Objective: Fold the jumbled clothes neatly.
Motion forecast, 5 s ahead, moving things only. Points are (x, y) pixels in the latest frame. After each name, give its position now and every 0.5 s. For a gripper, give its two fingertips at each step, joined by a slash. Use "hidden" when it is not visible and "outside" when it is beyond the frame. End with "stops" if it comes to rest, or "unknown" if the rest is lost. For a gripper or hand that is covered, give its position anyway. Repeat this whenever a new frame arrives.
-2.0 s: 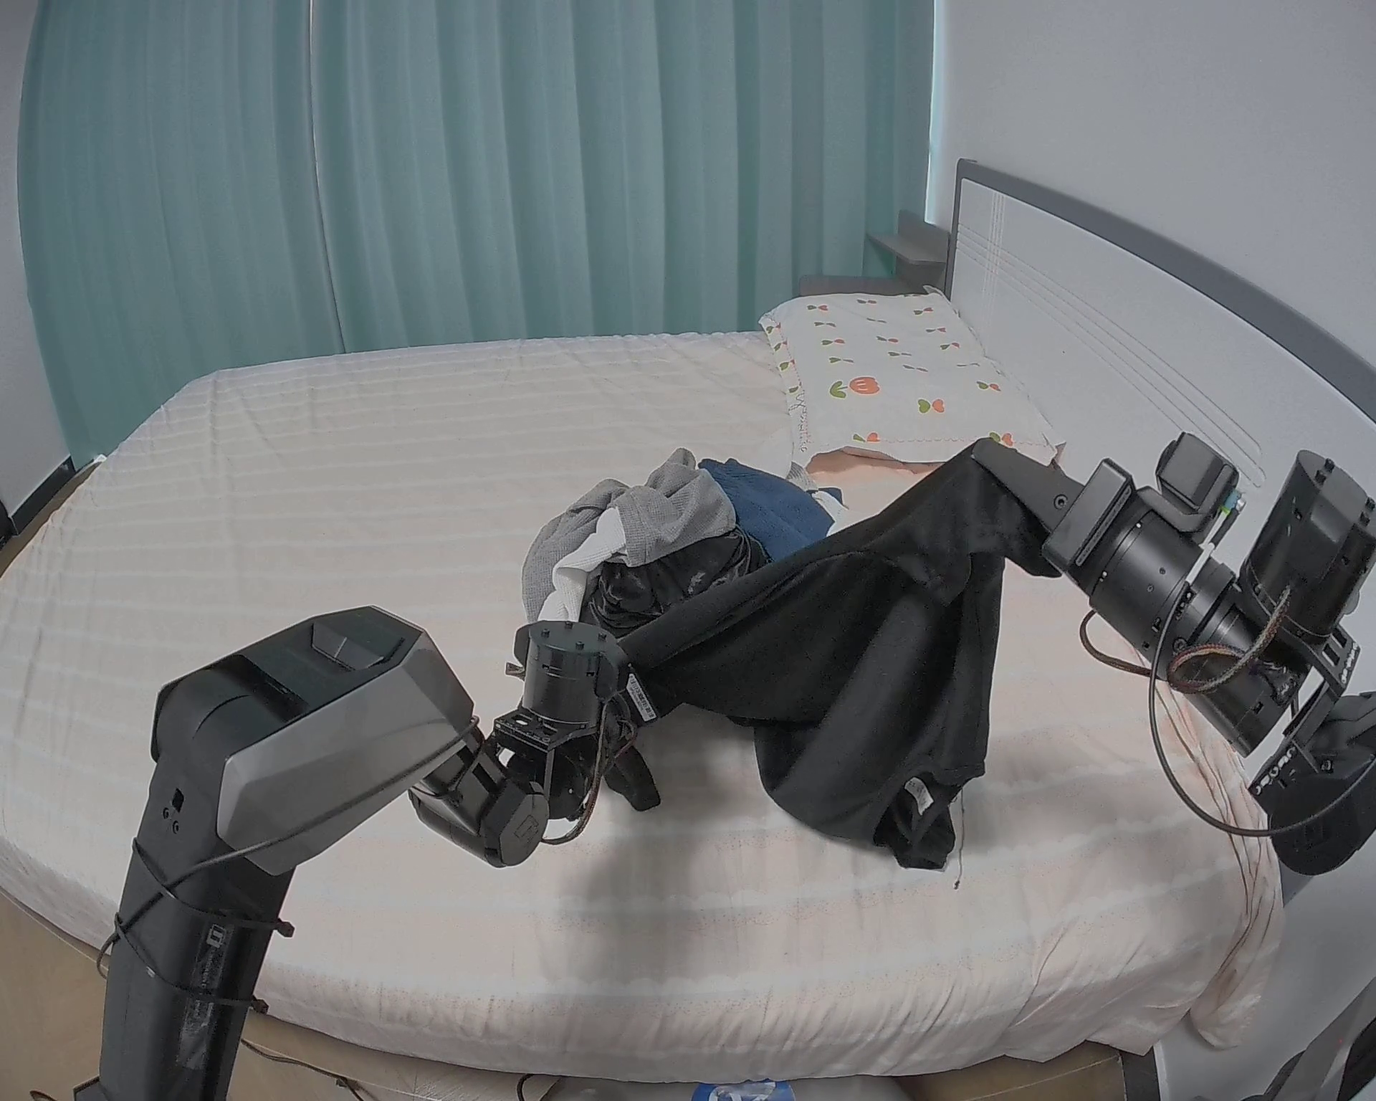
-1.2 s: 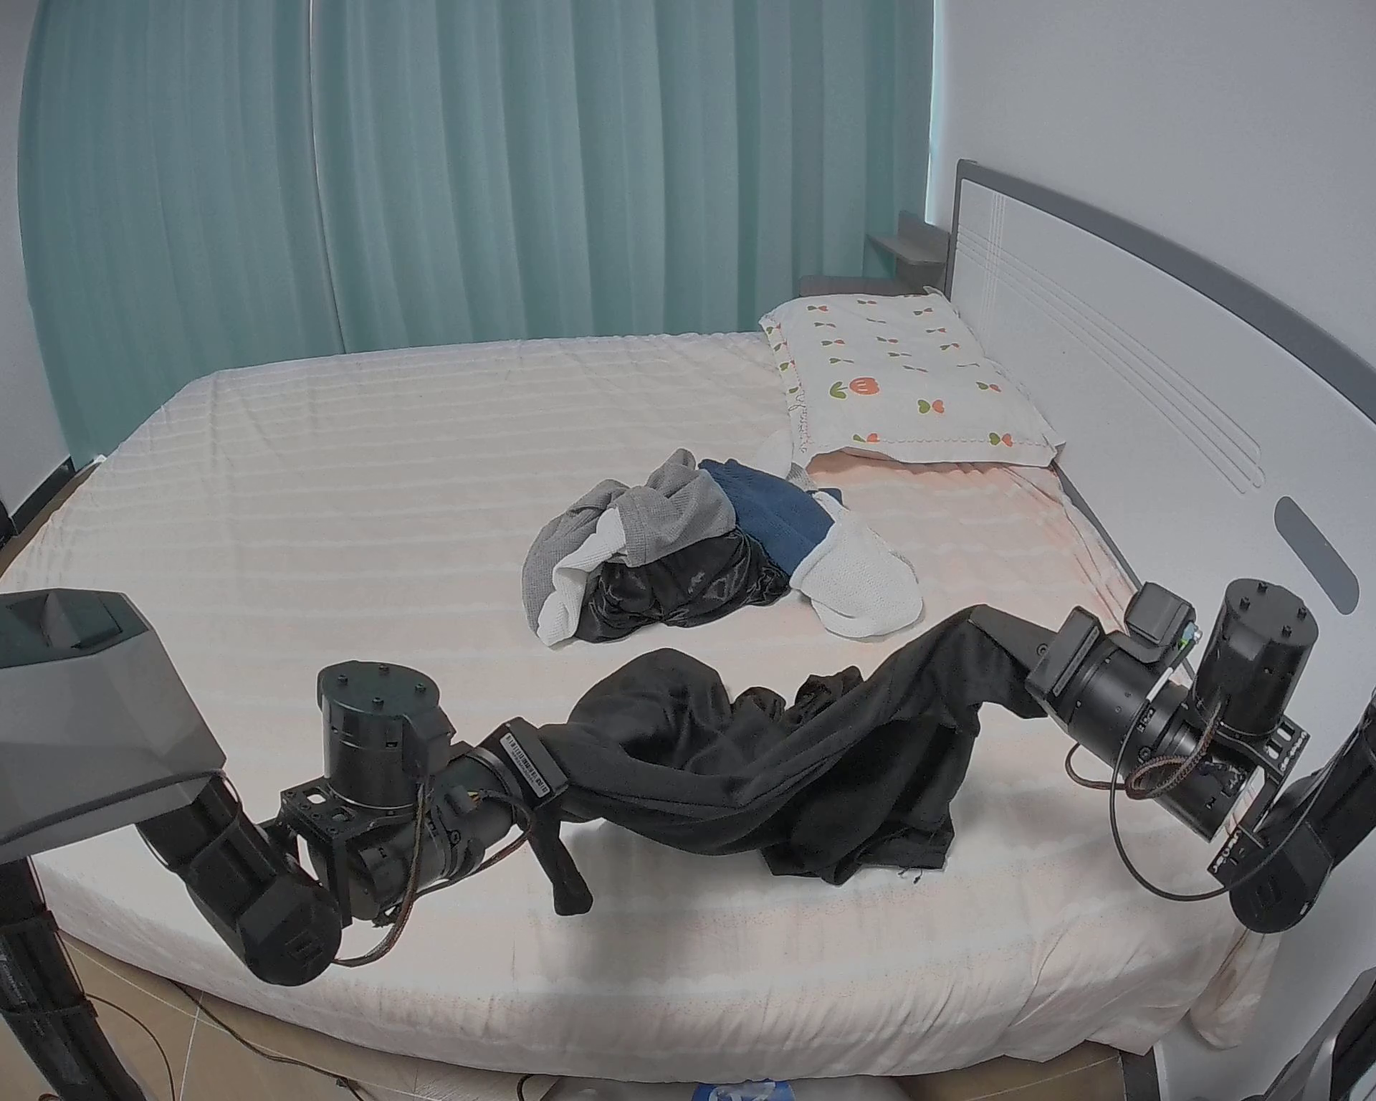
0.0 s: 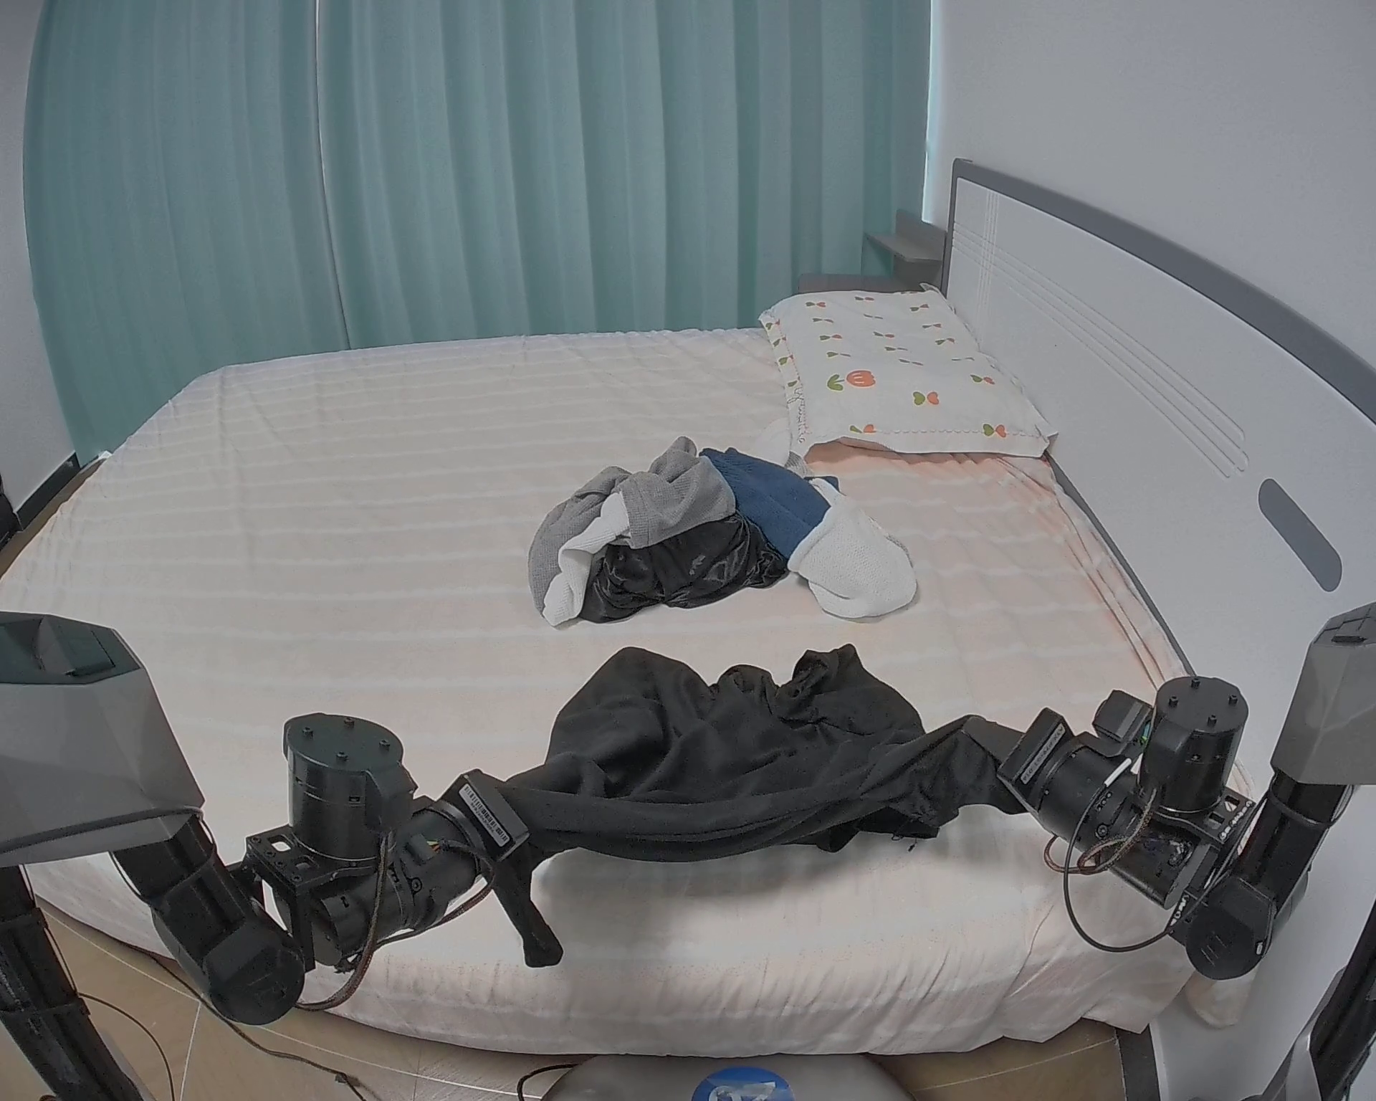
black T-shirt: (744, 766) (727, 770) (727, 786) (736, 805) (747, 825) (759, 845) (771, 867) (773, 864) (764, 846) stops
robot's left gripper: (526, 805)/(531, 801) (482, 798)/(487, 793) (467, 807)/(471, 801) (468, 807)/(472, 801) (464, 803)/(468, 797) (466, 801)/(469, 796) (496, 837)/(501, 832) stops
robot's right gripper: (974, 716)/(977, 720) (958, 716)/(962, 720) (947, 713)/(951, 716) (949, 711)/(954, 715) (953, 701)/(957, 705) (959, 691)/(962, 695) stops

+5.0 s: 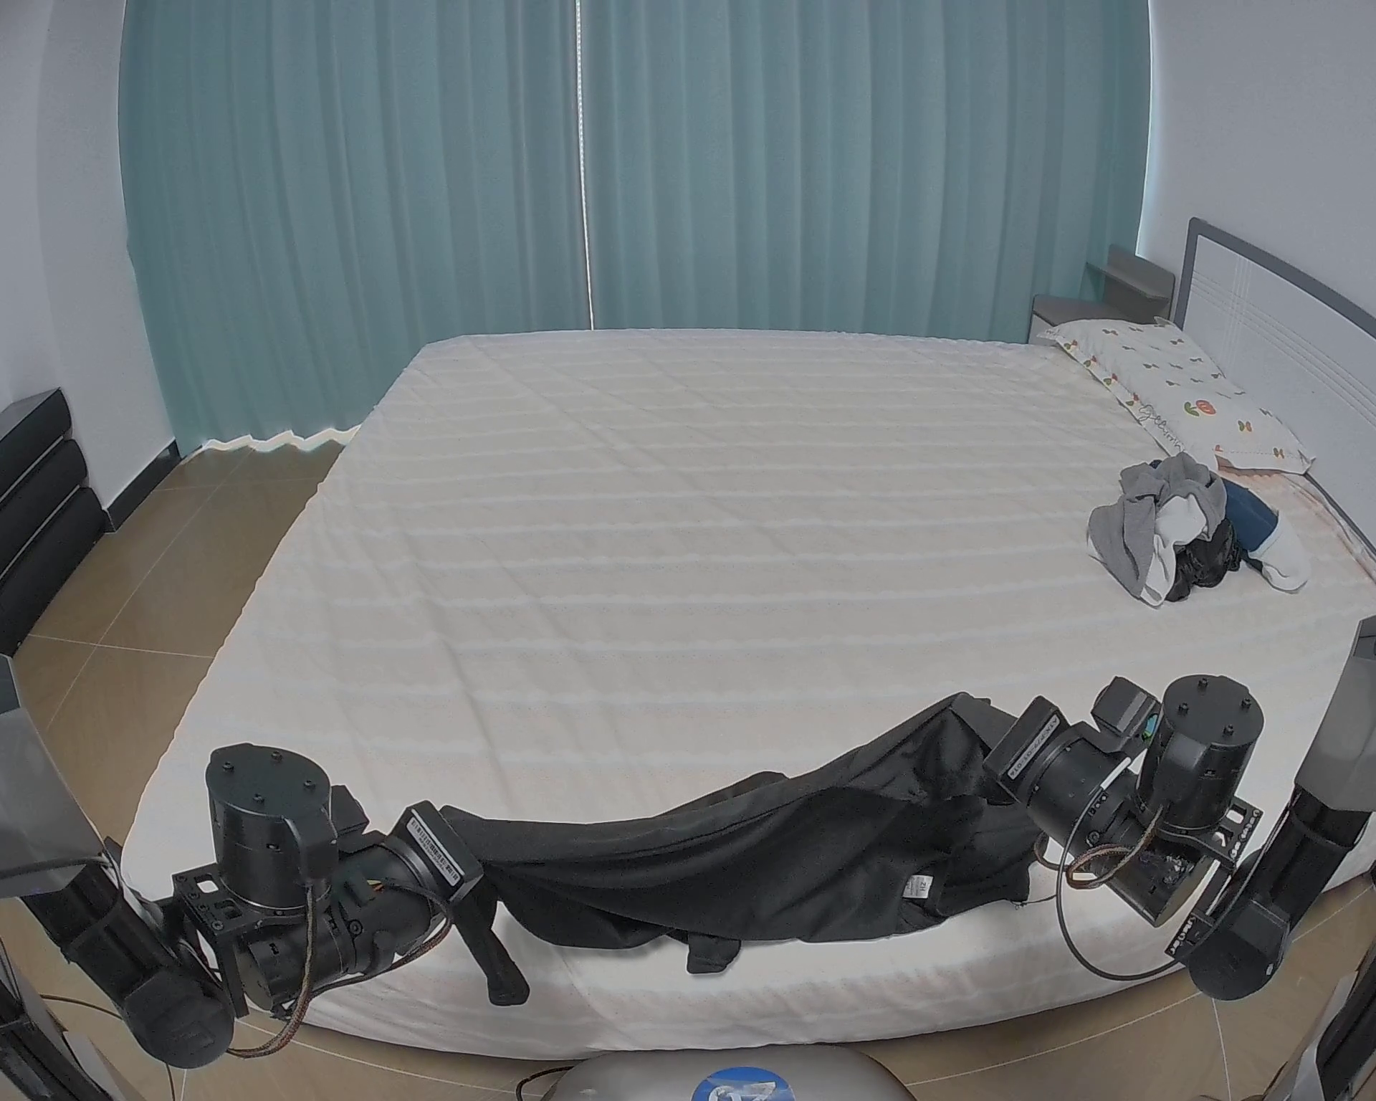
black T-shirt: (761, 849) (761, 849) (744, 845) (737, 832) (707, 853) (687, 880) (698, 867) (712, 851) (717, 838) (716, 826) (715, 817)
robot's left gripper: (501, 839)/(505, 834) (508, 842)/(513, 837) (510, 842)/(514, 837) (511, 843)/(515, 838) (510, 844)/(515, 839) (503, 840)/(508, 835) (476, 819)/(480, 815) (470, 812)/(475, 807) stops
robot's right gripper: (965, 693)/(969, 697) (967, 690)/(970, 694) (972, 685)/(975, 689) (976, 682)/(979, 686) (977, 681)/(980, 685) (976, 688)/(979, 692) (1026, 682)/(1028, 685) (1036, 673)/(1038, 676) stops

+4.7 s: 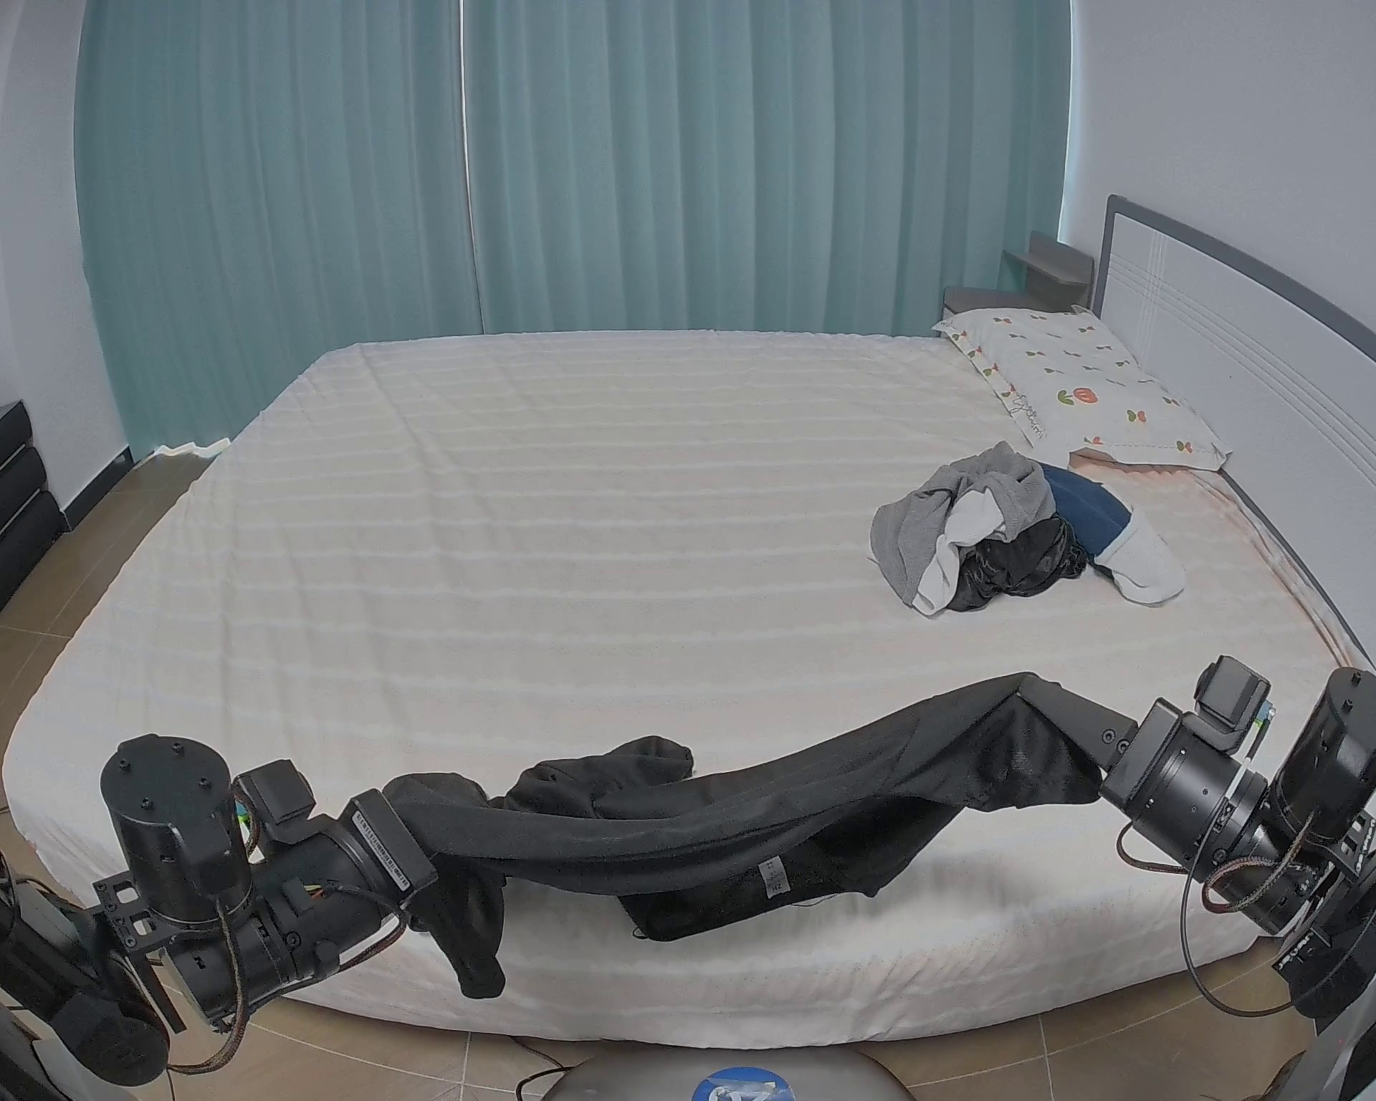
black T-shirt: (716, 821) (715, 815) (715, 798) (726, 765) (748, 698) (778, 631) (816, 638) (789, 656) (765, 682) (749, 714) (732, 755)
robot's left gripper: (469, 810)/(474, 806) (469, 808)/(473, 803) (468, 808)/(473, 803) (437, 772)/(442, 768) (362, 656)/(367, 650) (278, 548)/(282, 538) (353, 570)/(358, 561) (403, 593)/(408, 585) (448, 602)/(453, 595) (467, 610)/(472, 604) (479, 636)/(495, 609)
robot's right gripper: (1035, 674)/(1038, 677) (1038, 672)/(1040, 674) (1041, 670)/(1043, 673) (1094, 616)/(1095, 618) (1194, 498)/(1192, 502) (1360, 201)/(1358, 209) (1195, 176)/(1196, 183) (1092, 223)/(1094, 229) (1030, 289)/(1033, 294) (969, 357)/(972, 360) (920, 448)/(940, 464)

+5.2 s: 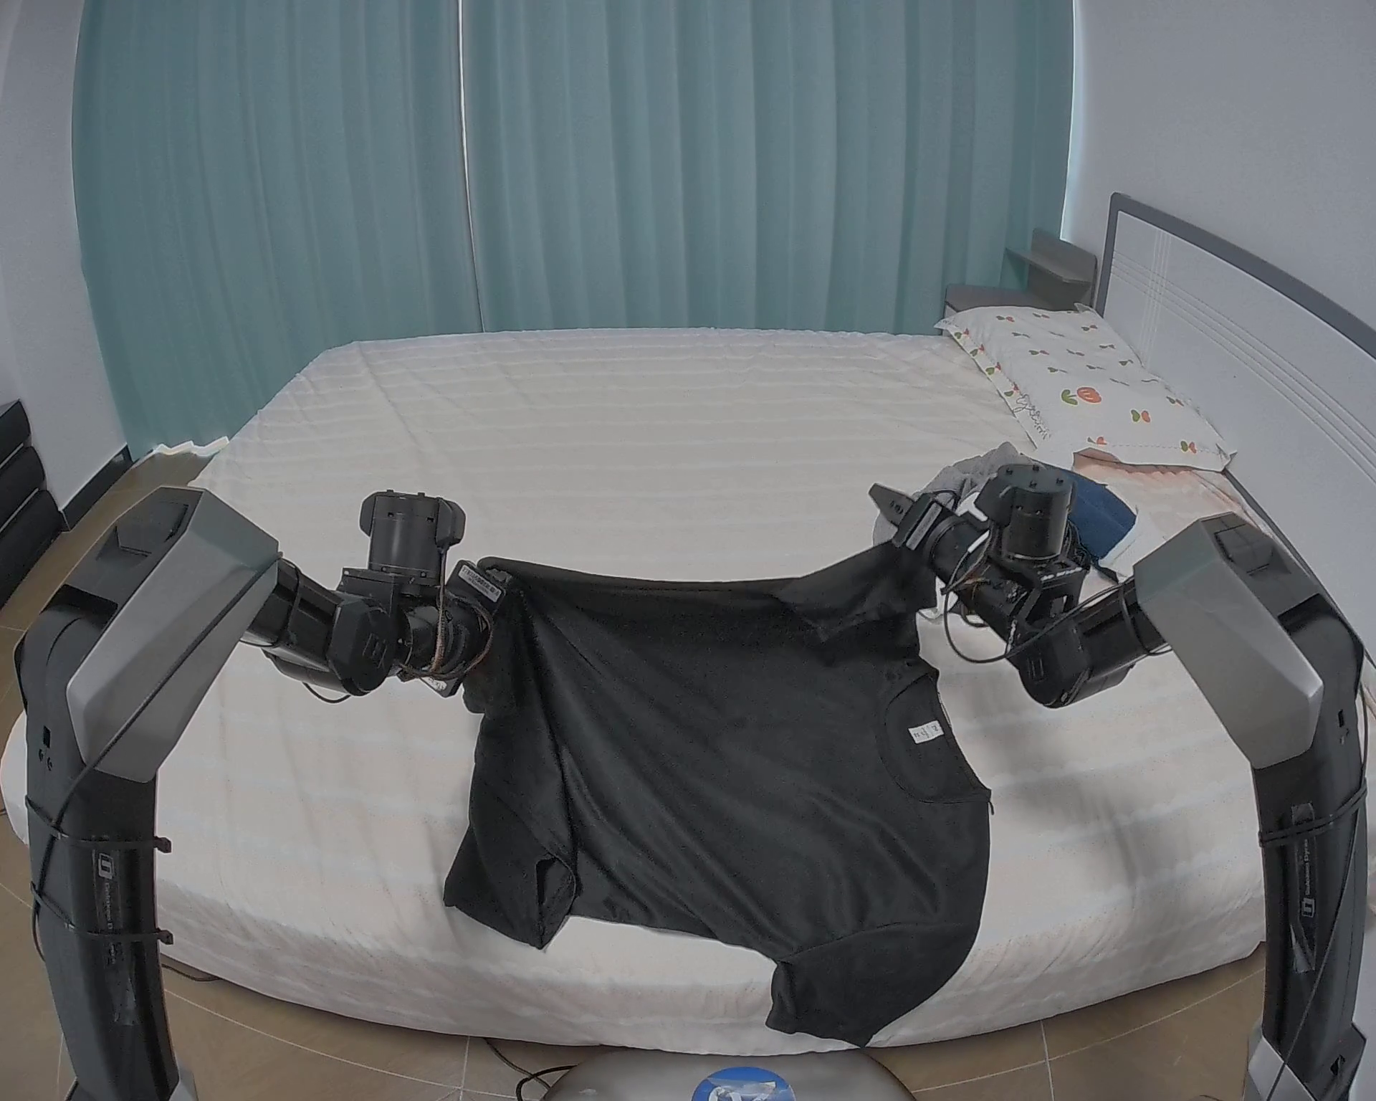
black T-shirt: (727, 774) (727, 796) (718, 787) (722, 804) (720, 806) (718, 804) (725, 808) (753, 824) (753, 824) (752, 821) (749, 807)
robot's left gripper: (474, 663)/(519, 585) (473, 683)/(527, 607) (454, 652)/(500, 558) (428, 729)/(500, 658) (417, 758)/(494, 696) (399, 770)/(477, 709) (378, 755)/(453, 692) (335, 729)/(398, 659) (351, 755)/(412, 679) (381, 787)/(444, 718) (419, 844)/(481, 771)
robot's right gripper: (882, 494)/(944, 537) (898, 575)/(964, 612) (904, 657)/(974, 685) (901, 741)/(972, 762) (888, 773)/(961, 791) (893, 778)/(964, 796) (972, 763)/(977, 765) (983, 741)/(988, 743) (952, 708)/(1013, 736) (986, 713)/(1041, 760) (999, 763)/(1043, 819)

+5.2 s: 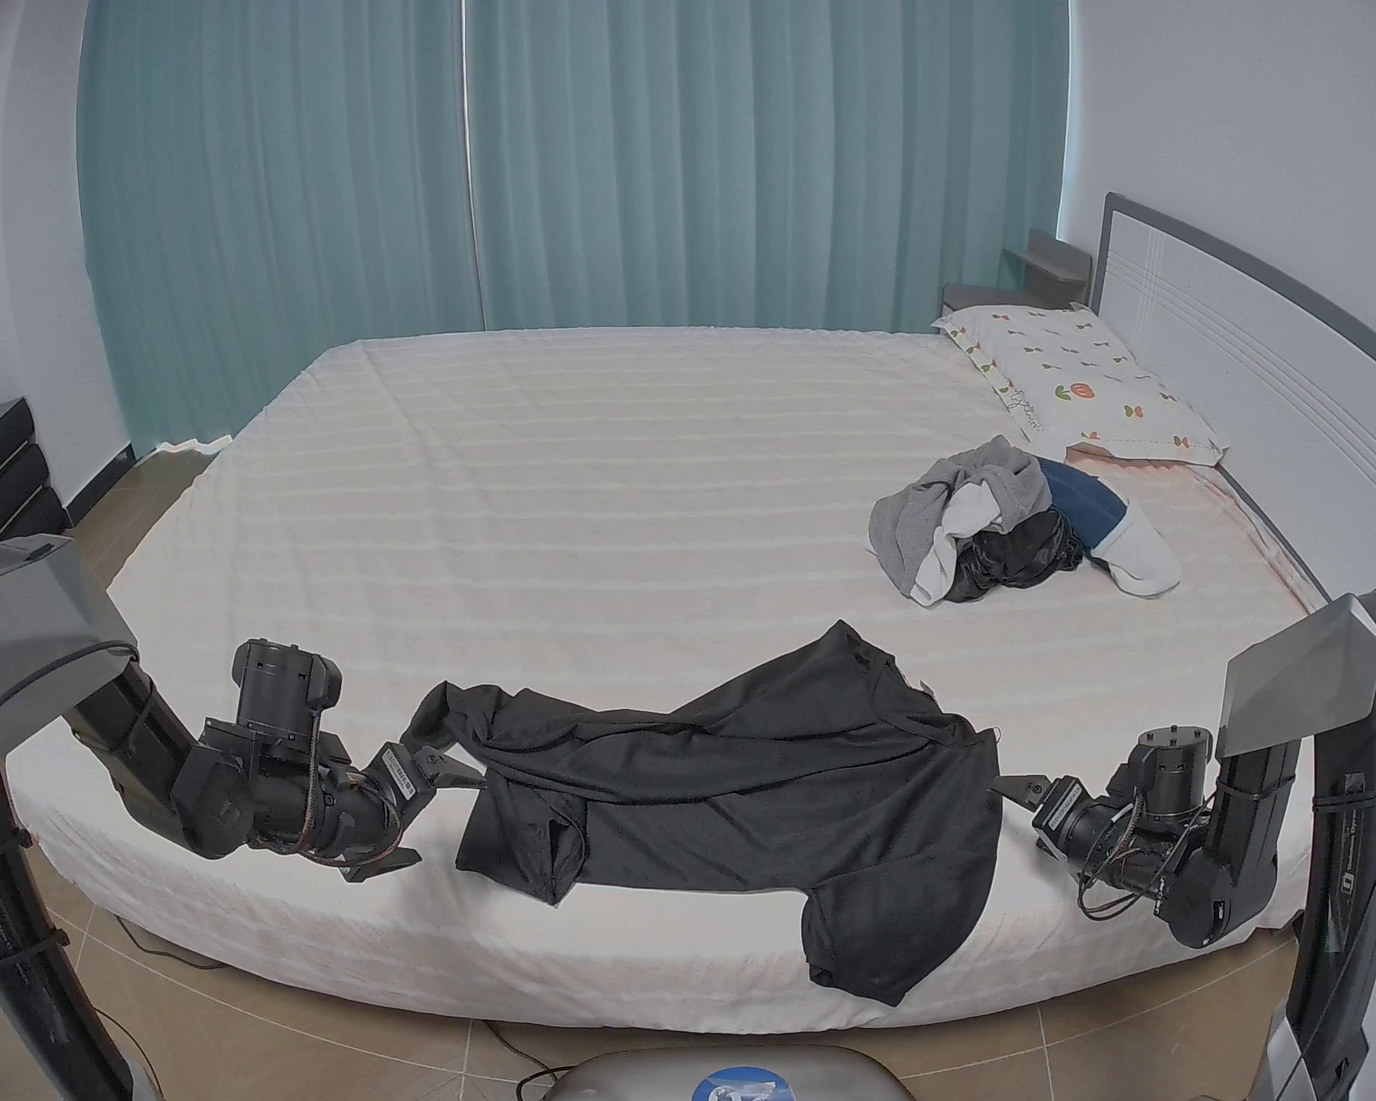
black T-shirt: (748, 802) (748, 794) (774, 796) (776, 800) (776, 800) (768, 799) (759, 798) (753, 799) (753, 807) (753, 814) (753, 827)
robot's left gripper: (420, 853)/(482, 781) (428, 848)/(487, 772) (428, 837)/(488, 763) (505, 862)/(594, 814) (527, 864)/(624, 839) (496, 837)/(501, 835) (469, 856)/(473, 852) (457, 862)/(461, 857) (434, 868)/(437, 865) (404, 890)/(448, 844) (377, 862)/(433, 783)
robot's right gripper: (998, 778)/(1042, 834) (997, 774)/(1040, 831) (998, 772)/(1041, 828) (997, 776)/(1041, 832) (997, 778)/(1041, 833) (992, 783)/(1037, 837) (960, 810)/(1012, 858) (937, 855)/(959, 864) (1005, 862)/(1009, 864) (996, 854)/(1035, 875) (1009, 781)/(1052, 832)

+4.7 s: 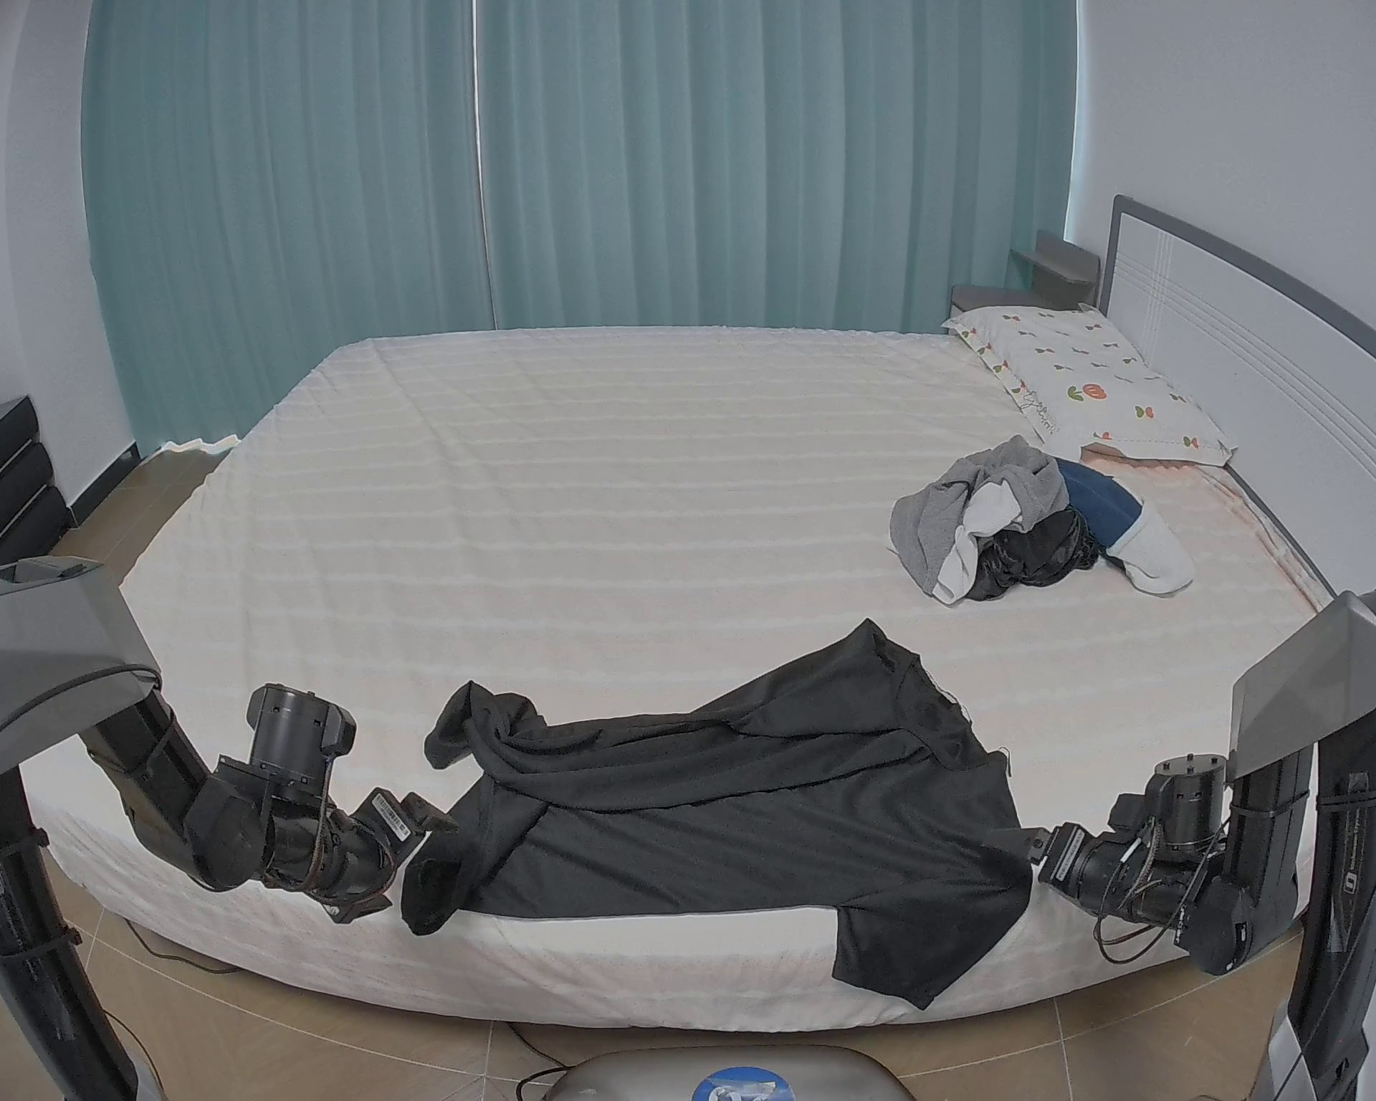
black T-shirt: (753, 817) (753, 834) (753, 851) (753, 858) (750, 855) stops
robot's left gripper: (386, 895)/(449, 824) (388, 858)/(440, 775) (386, 847)/(437, 767) (412, 819)/(469, 745) (447, 738)/(453, 731) (431, 674)/(433, 670) (425, 680)/(427, 675) (424, 687)/(427, 682) (423, 695)/(426, 690) (423, 699)/(425, 694) (421, 707)/(423, 702)
robot's right gripper: (996, 824)/(1047, 863) (1009, 769)/(1048, 826) (996, 765)/(1036, 821) (995, 767)/(1035, 822) (989, 774)/(1030, 829) (950, 749)/(999, 801) (881, 739)/(942, 783) (859, 721)/(929, 758) (890, 706)/(963, 741) (873, 693)/(945, 726) (866, 716)/(899, 725)

